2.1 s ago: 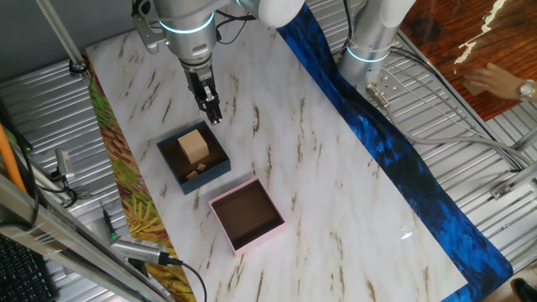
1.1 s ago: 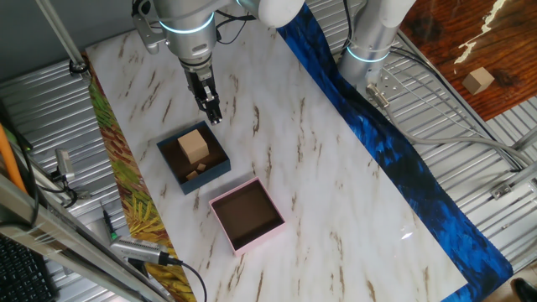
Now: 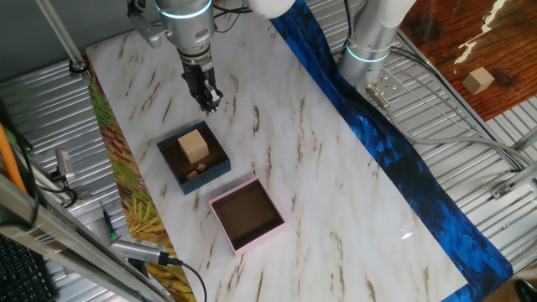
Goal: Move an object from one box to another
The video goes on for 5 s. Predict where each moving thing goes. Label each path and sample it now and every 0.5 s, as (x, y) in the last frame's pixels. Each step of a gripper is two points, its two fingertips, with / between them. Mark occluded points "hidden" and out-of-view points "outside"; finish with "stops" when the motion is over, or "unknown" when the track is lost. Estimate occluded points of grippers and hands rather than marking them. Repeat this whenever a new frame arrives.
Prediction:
robot gripper: (208, 114)/(216, 110) (207, 113)/(215, 109) (206, 113)/(214, 108) (205, 114)/(213, 109) (201, 117)/(210, 111) (192, 125)/(201, 119) (185, 136)/(194, 130) (186, 141)/(194, 135) (186, 141)/(195, 135) (187, 139)/(196, 133) (190, 133)/(199, 127)

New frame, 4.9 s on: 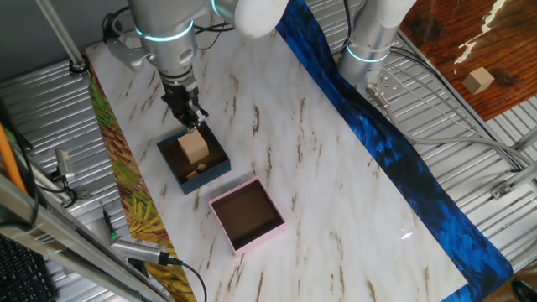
robot gripper: (190, 133)/(199, 127) (189, 133)/(197, 128) (189, 134)/(198, 128) (189, 134)/(198, 128) (192, 135)/(200, 129) (192, 143)/(199, 137) (185, 152)/(193, 146) (186, 159)/(193, 153) (186, 164)/(194, 158) stops

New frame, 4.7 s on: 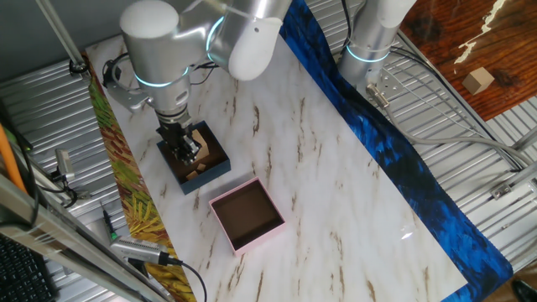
robot gripper: (187, 164)/(196, 159) (189, 166)/(197, 160) (190, 167)/(197, 161) (190, 167)/(198, 161) (190, 166)/(198, 160) (190, 164)/(199, 158) (190, 163)/(199, 157) (190, 163)/(199, 157) (192, 165)/(200, 159) (194, 167)/(203, 161) (197, 170)/(206, 164)

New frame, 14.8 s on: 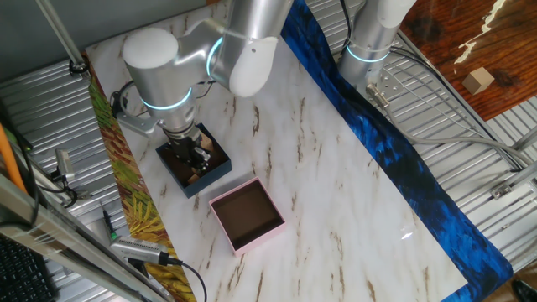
small wooden cube: (202, 170) (202, 170) (202, 170) (202, 170) (202, 170) (202, 170) (202, 170) (201, 164) (198, 149) (203, 156) (209, 175)
robot gripper: (195, 173)/(207, 166) (196, 173)/(208, 167) (198, 174)/(210, 168) (198, 174)/(210, 168) (198, 174)/(210, 168) (199, 173)/(210, 167) (198, 172)/(208, 167) (197, 166)/(205, 161) (194, 152)/(202, 147) (199, 159)/(208, 154) (205, 177)/(214, 172)

